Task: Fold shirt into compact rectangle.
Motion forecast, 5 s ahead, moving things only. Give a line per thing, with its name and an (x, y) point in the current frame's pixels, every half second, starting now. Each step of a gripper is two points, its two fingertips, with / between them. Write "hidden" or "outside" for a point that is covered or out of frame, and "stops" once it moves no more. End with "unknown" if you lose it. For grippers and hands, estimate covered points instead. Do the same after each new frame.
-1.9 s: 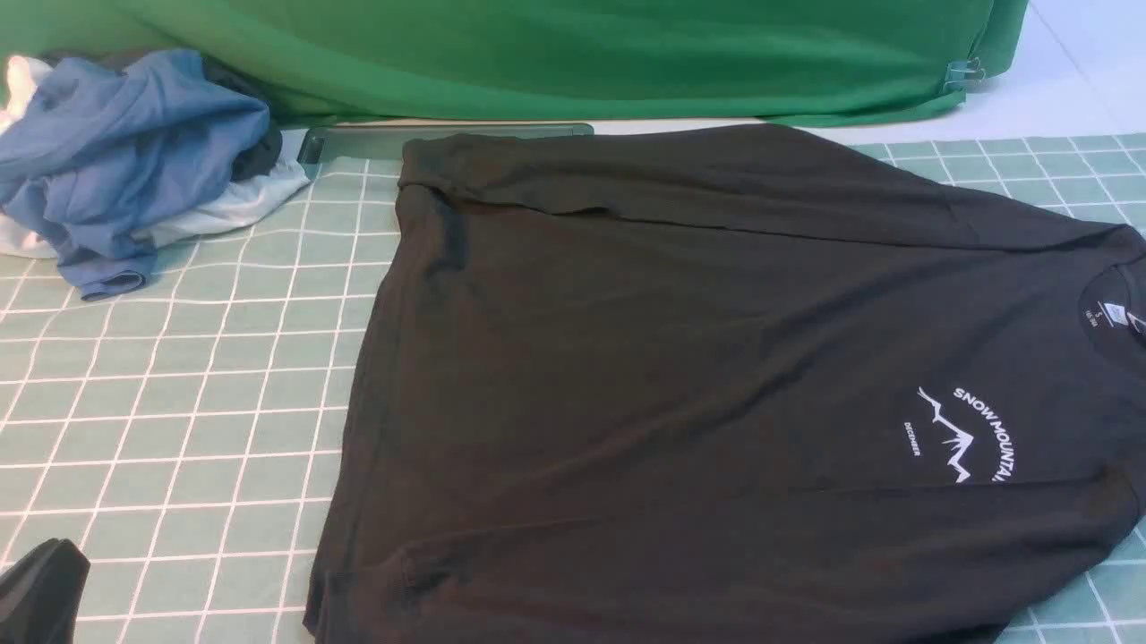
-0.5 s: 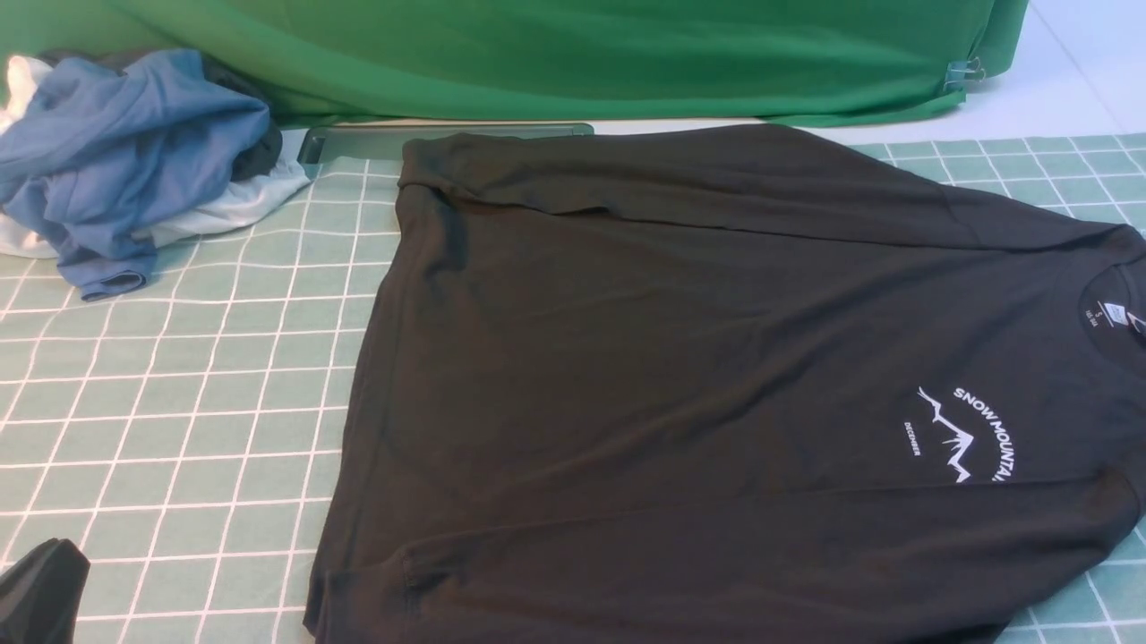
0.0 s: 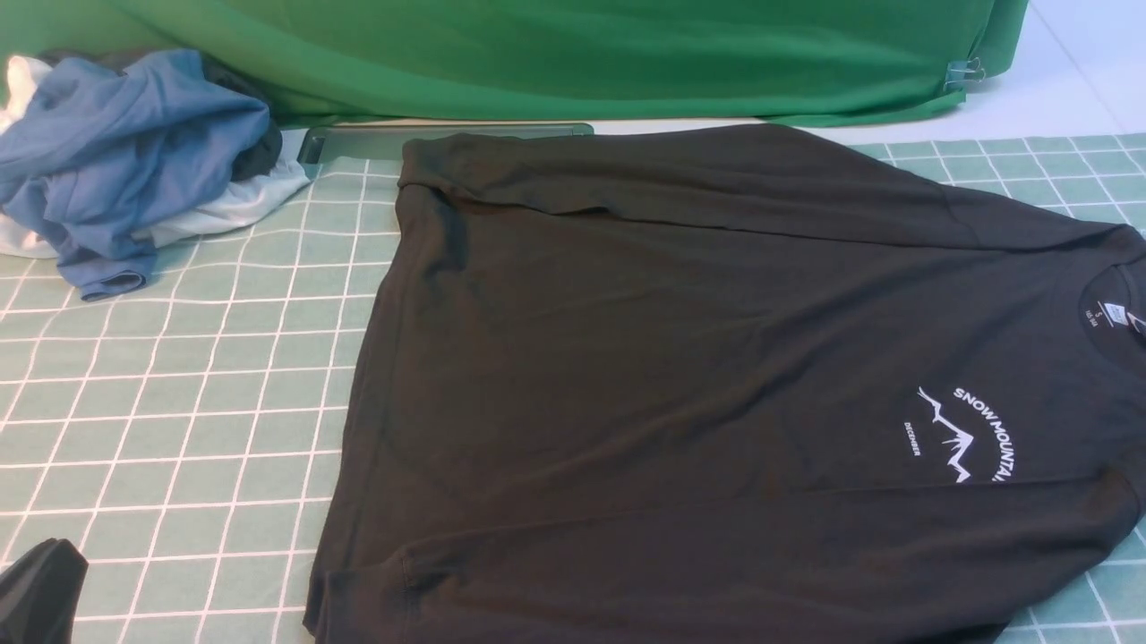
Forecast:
black long-sleeve shirt: (716, 397) (716, 397) (716, 397) (716, 397) (716, 397) (716, 397) (716, 397) (716, 397) (704, 374) stops
robot's left gripper: (57, 562)/(60, 561) (106, 540)/(106, 538) (55, 509)/(55, 507) outside (328, 602)/(331, 600) (318, 591)/(361, 582) (346, 586)/(394, 574) (369, 565)/(372, 564) (373, 226)/(376, 225) (377, 226)/(380, 225) (351, 201)/(387, 183)
robot's right gripper: outside outside outside outside (1123, 338)/(1129, 337) (1104, 334)/(1112, 333) (1101, 333)/(1116, 330) (1099, 333)/(1118, 327) stops

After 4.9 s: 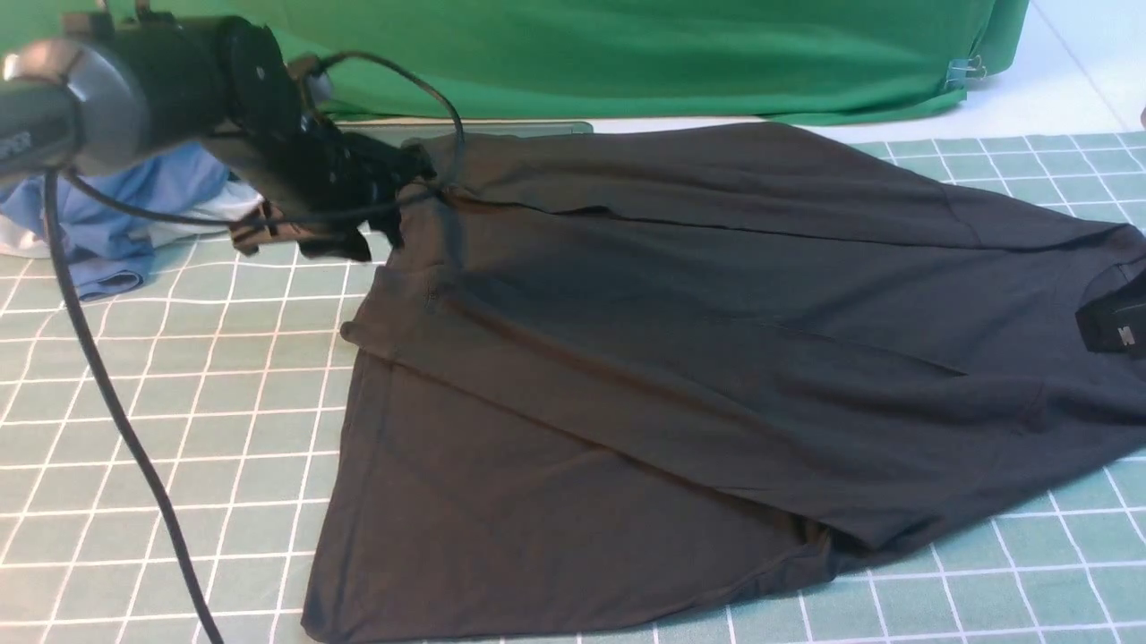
robot's left gripper: (366, 245)/(393, 234) (363, 143)/(392, 120) (392, 146)/(416, 126) (389, 146)/(414, 127) (406, 153)/(429, 132) (419, 141)/(421, 139) (414, 96)/(416, 94) (417, 159)/(437, 147) (426, 149)/(427, 148) (410, 11)/(411, 9) outside
robot's right gripper: (1095, 328)/(1121, 321) (1093, 310)/(1121, 303) (1083, 305)/(1111, 299) (1084, 284)/(1113, 277) (1083, 279)/(1113, 273) (1082, 275)/(1114, 269) (1082, 271)/(1115, 264) (1082, 274)/(1115, 268) (1081, 280)/(1116, 274) (1081, 281)/(1116, 274) (1076, 295)/(1114, 289)

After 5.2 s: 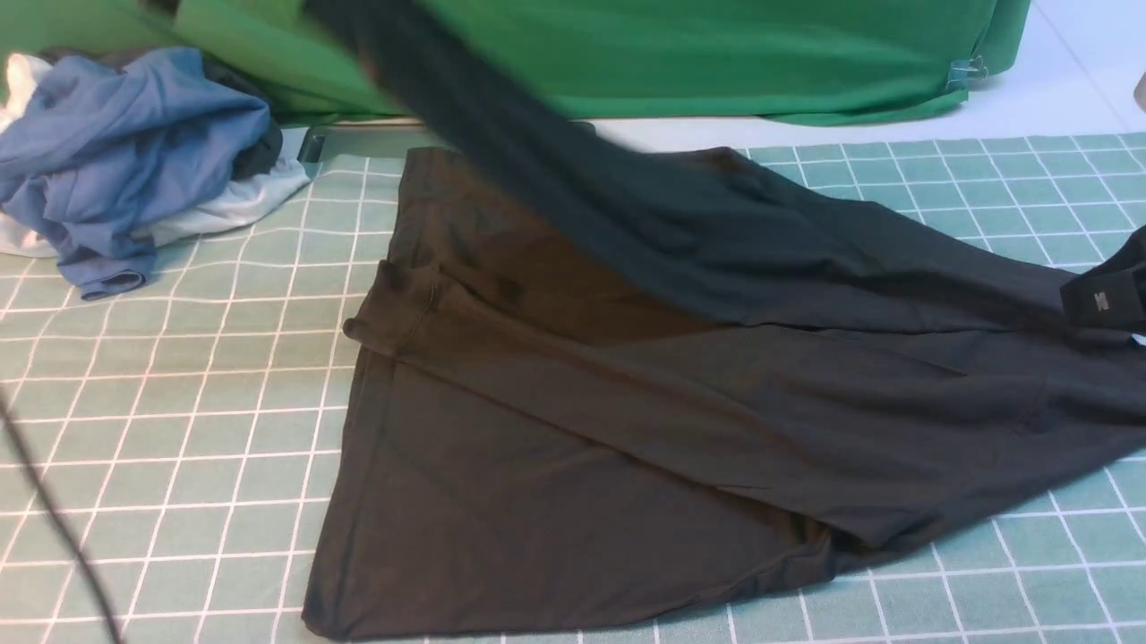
robot's left gripper: outside (305, 277)/(307, 275) (349, 120)/(351, 118) outside (302, 363)/(304, 361) (321, 423)/(342, 414) (248, 540)/(325, 514) (308, 616)/(360, 599) (346, 601)/(349, 600) (309, 546)/(312, 545) (310, 547)/(313, 546)
robot's right gripper: (1077, 303)/(1114, 296) (1077, 303)/(1114, 296) (1076, 300)/(1114, 294) (1077, 302)/(1114, 296) (1076, 298)/(1114, 292) (1076, 297)/(1114, 291) (1076, 301)/(1114, 295) (1071, 300)/(1109, 295) (1060, 315)/(1097, 309) (920, 501)/(967, 465) (870, 564)/(925, 510)

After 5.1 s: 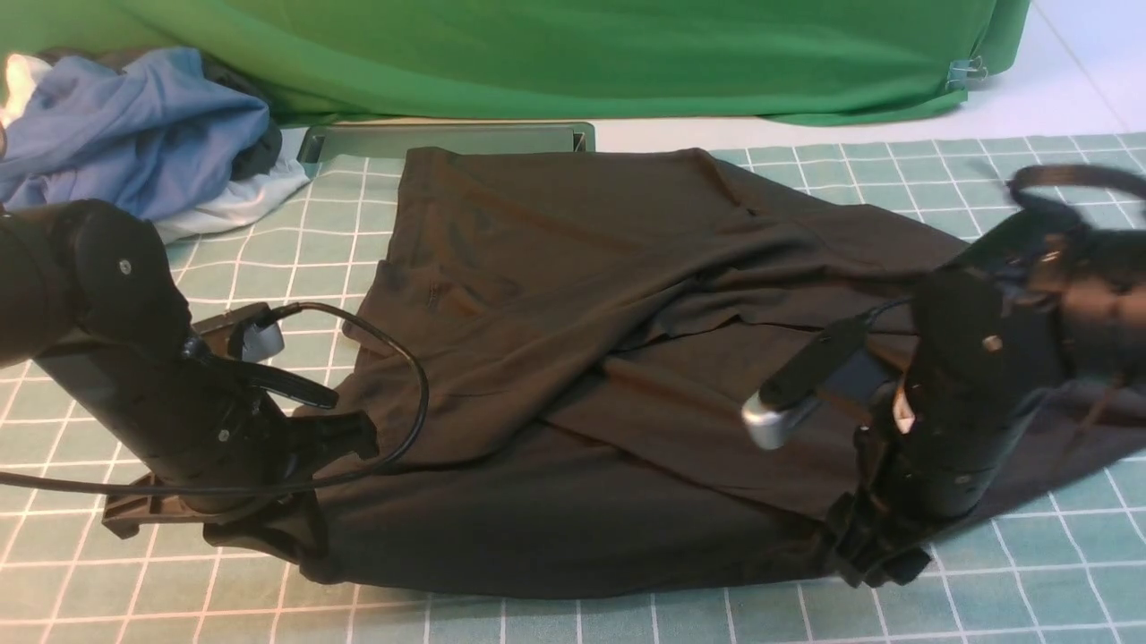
black long-sleeve shirt: (689, 377) (689, 377) (683, 419) (688, 399) (699, 351) (709, 302) (709, 295) (709, 289) stops
robot's left gripper: (310, 544)/(313, 544) (313, 534)/(316, 533) (294, 592)/(297, 591) (288, 602)/(291, 601) (337, 322)/(340, 321) (379, 198)/(380, 196) (376, 202)/(378, 200) (347, 155)/(378, 136) (341, 58)/(360, 46) (325, 311)/(341, 306) (354, 359)/(403, 346)
robot's right gripper: (866, 569)/(916, 518) (858, 561)/(878, 533) (930, 599)/(937, 590) (934, 593)/(942, 583) (880, 367)/(888, 362) (808, 197)/(816, 194) (797, 190)/(804, 187) (794, 184)/(839, 163) (902, 1)/outside (1041, 254)/(1045, 253) (1032, 317)/(1036, 315)

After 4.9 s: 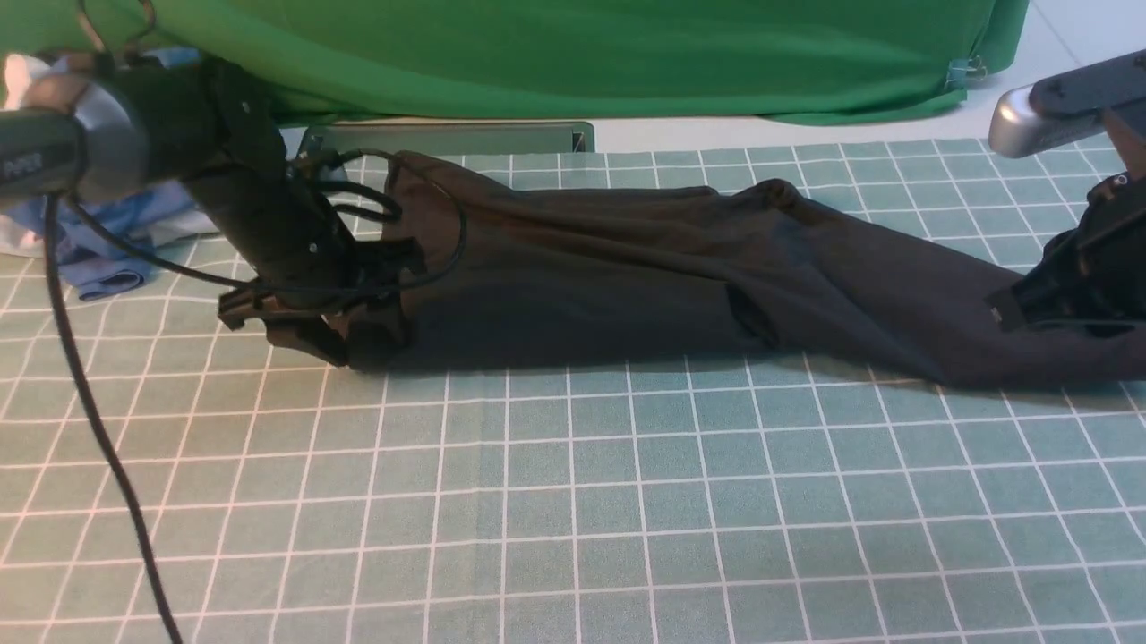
black long-sleeve shirt: (705, 286) (680, 306) (641, 331) (645, 331) (642, 327) (631, 317) (636, 318) (636, 318) (636, 318) (655, 336) (648, 377)
robot's left gripper: (349, 353)/(400, 339) (330, 367)/(340, 366) (291, 440)/(300, 440) (288, 430)/(298, 430) (290, 423)/(300, 423) (261, 342)/(272, 342) (264, 339)/(274, 339) (264, 337)/(274, 337) (264, 337)/(274, 337) (275, 373)/(285, 373) (244, 540)/(254, 540)
robot's right gripper: (1036, 312)/(1040, 311) (1078, 375)/(1082, 374) (1082, 377)/(1106, 375) (1089, 350)/outside (1072, 341)/(1089, 343) outside (1076, 332)/(1127, 349) (1026, 330)/(1103, 332) (1026, 352)/(1079, 355) (1099, 388)/(1113, 389) outside

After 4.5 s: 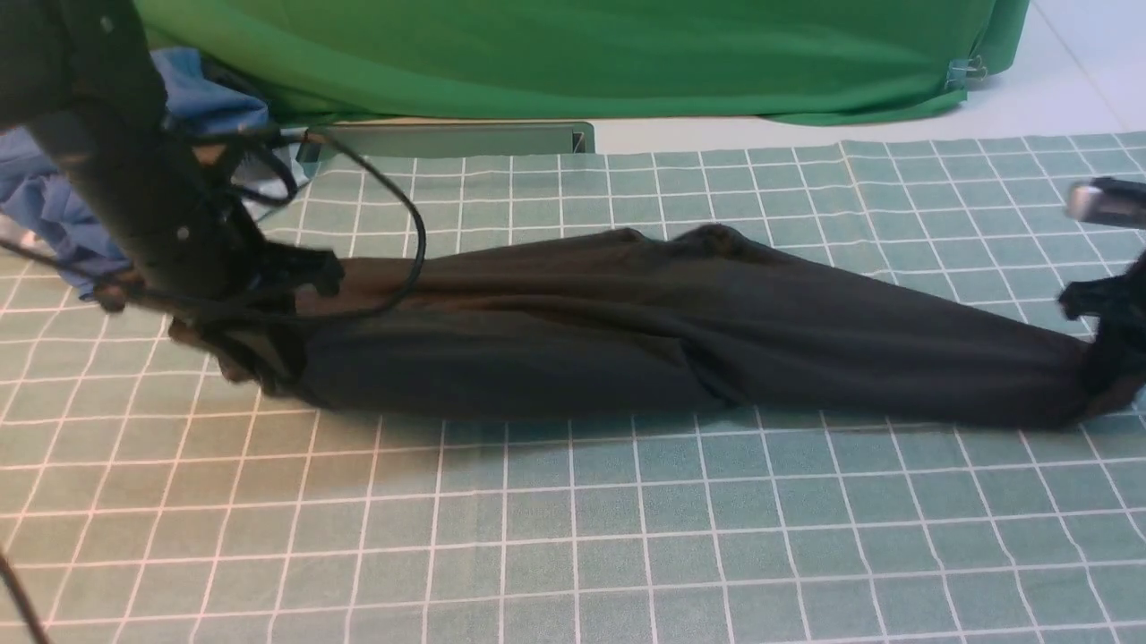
black long-sleeve shirt: (655, 336) (648, 377) (640, 417) (641, 421) (646, 399) (652, 377) (666, 368) stops
robot's left gripper: (275, 373)/(285, 373) (244, 540)/(254, 540) (139, 443)/(192, 445) (269, 390)/(326, 382) (292, 355)/(331, 353) (330, 232)/(334, 231) (304, 219)/(333, 210) (295, 373)/(335, 359) (313, 390)/(322, 387) (283, 464)/(285, 464) (227, 346)/(274, 334)
robot's right gripper: (1099, 388)/(1113, 389) outside outside outside outside outside stops

